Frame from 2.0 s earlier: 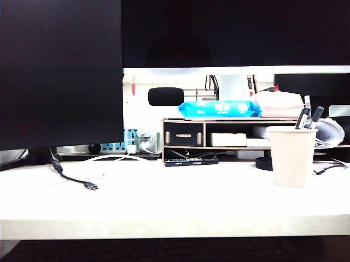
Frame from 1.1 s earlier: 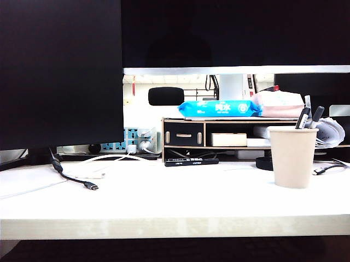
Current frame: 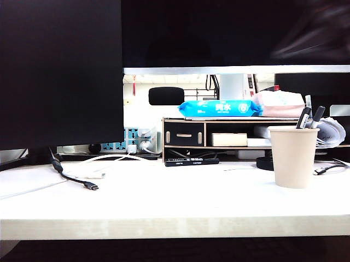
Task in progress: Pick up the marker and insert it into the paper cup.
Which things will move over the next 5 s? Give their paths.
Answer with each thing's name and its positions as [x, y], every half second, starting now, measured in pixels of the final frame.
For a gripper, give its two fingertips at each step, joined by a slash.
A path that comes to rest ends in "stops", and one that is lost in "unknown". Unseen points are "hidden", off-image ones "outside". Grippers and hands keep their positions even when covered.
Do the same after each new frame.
robot's left gripper: outside outside [9, 100]/[9, 100] [37, 96]/[37, 96] [40, 92]/[40, 92] [41, 85]/[41, 85] stops
robot's right gripper: [279, 48]/[280, 49] [208, 91]/[209, 91] [190, 123]/[191, 123] [176, 143]/[176, 143] [177, 149]/[181, 148] [180, 156]/[183, 153] [172, 156]/[179, 150] [162, 168]/[168, 161] [164, 161]/[171, 153] [166, 163]/[172, 155] [168, 164]/[174, 156]

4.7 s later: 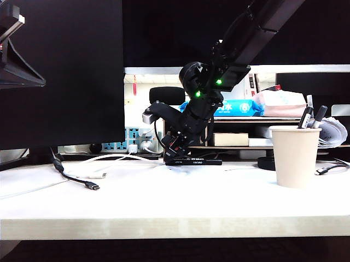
black marker: [194, 162] [195, 162] [196, 163] [203, 163] [208, 164] [210, 165] [208, 154] [201, 134] [199, 108] [210, 58] [258, 6]
robot's left gripper: [43, 83]/[43, 83] [43, 83]/[43, 83] [43, 83]/[43, 83] [43, 83]/[43, 83] [43, 83]/[43, 83] [43, 83]/[43, 83] [43, 83]/[43, 83] [44, 82]/[44, 82] [81, 53]/[81, 53] [94, 35]/[94, 35] [104, 14]/[104, 14]
robot's right gripper: [166, 163]/[173, 155] [169, 167]/[176, 159] [174, 169]/[180, 161] [183, 169]/[189, 162] [185, 169]/[189, 164] [187, 168]/[190, 164] [187, 164]/[190, 161] [172, 130]/[175, 129] [165, 103]/[169, 104] [170, 50]/[173, 53] outside

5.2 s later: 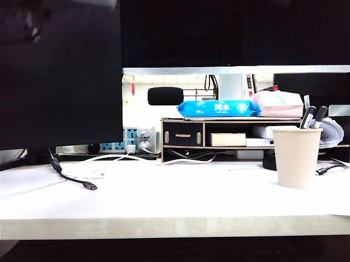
black marker: hidden hidden [289, 25] [286, 45] [280, 70] [276, 92] [281, 98] [287, 101] [283, 103] [280, 106] [280, 112]
robot's left gripper: [110, 3]/[110, 3] outside outside outside outside outside [115, 2]/[115, 2] [116, 5]/[116, 5] stops
robot's right gripper: outside outside outside [259, 20]/[259, 26] [255, 43]/[255, 49] [252, 66]/[252, 72] [253, 72]/[251, 76] [269, 72]/[266, 76] [267, 72]/[265, 76] [262, 78]/[260, 83] [263, 81]/[260, 86]

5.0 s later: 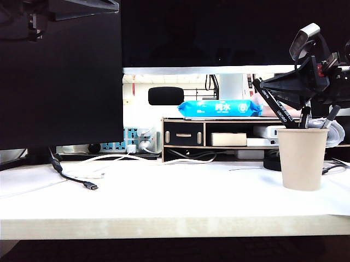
black marker: [279, 111] [283, 124] [287, 137] stops
robot's left gripper: [116, 7]/[116, 7] [116, 7]/[116, 7] [114, 13]/[114, 13] outside outside outside [109, 32]/[109, 32] [128, 49]/[128, 49] [134, 46]/[134, 46] [134, 46]/[134, 46] outside
robot's right gripper: [263, 81]/[260, 86] [263, 80]/[260, 87] [262, 71]/[258, 77] outside outside outside outside outside outside outside outside

